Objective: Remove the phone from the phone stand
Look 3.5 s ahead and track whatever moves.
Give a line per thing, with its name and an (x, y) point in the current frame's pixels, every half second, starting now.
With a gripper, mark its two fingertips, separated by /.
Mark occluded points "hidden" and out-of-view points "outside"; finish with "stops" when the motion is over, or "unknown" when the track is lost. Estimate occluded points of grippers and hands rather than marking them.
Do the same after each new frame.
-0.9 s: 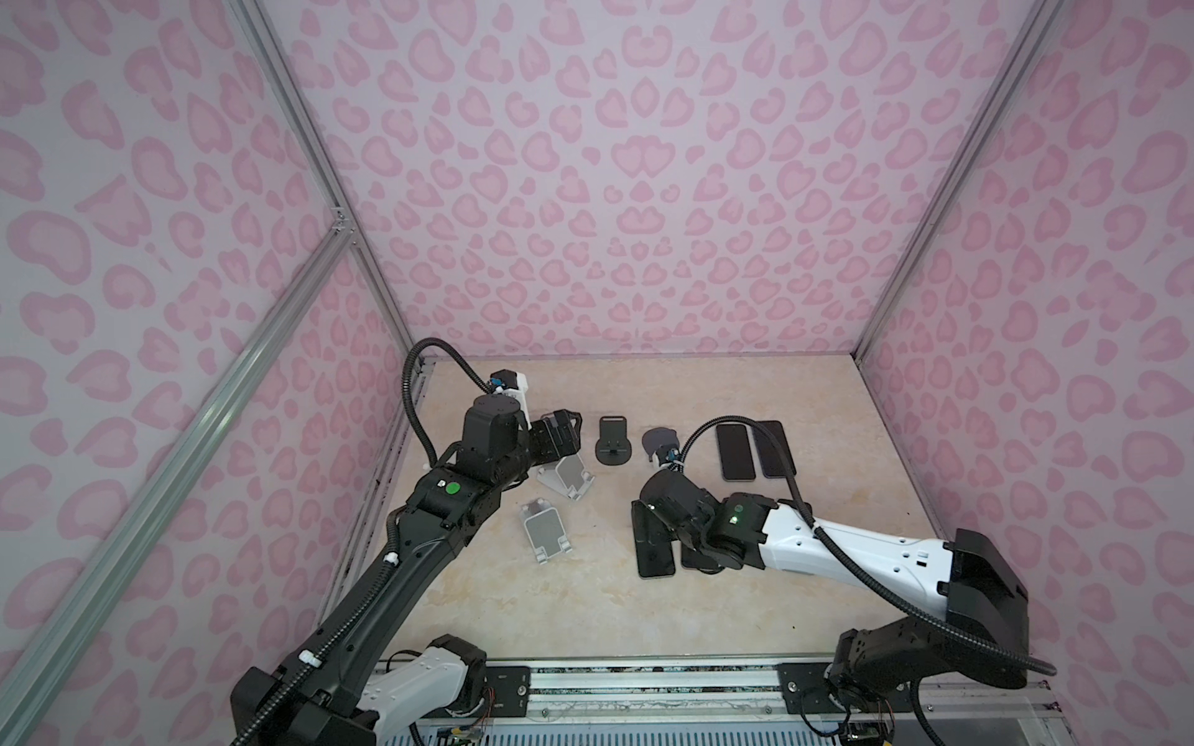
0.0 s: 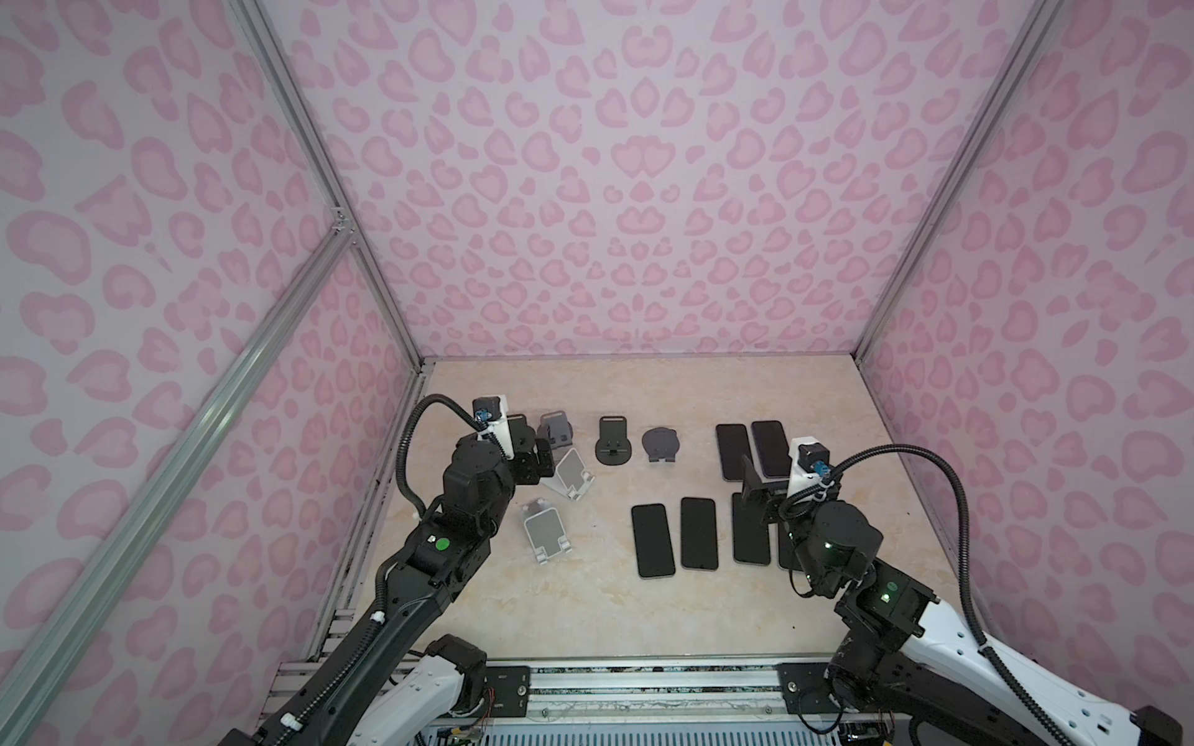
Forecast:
robot's left gripper: (494, 426)/(547, 426) (457, 444)/(507, 438) (446, 466)/(493, 457) stops
robot's right gripper: (745, 457)/(801, 450) (797, 449)/(851, 455) (798, 463)/(847, 467) (793, 466)/(841, 469) (779, 442)/(827, 443) (783, 449)/(831, 452) stops

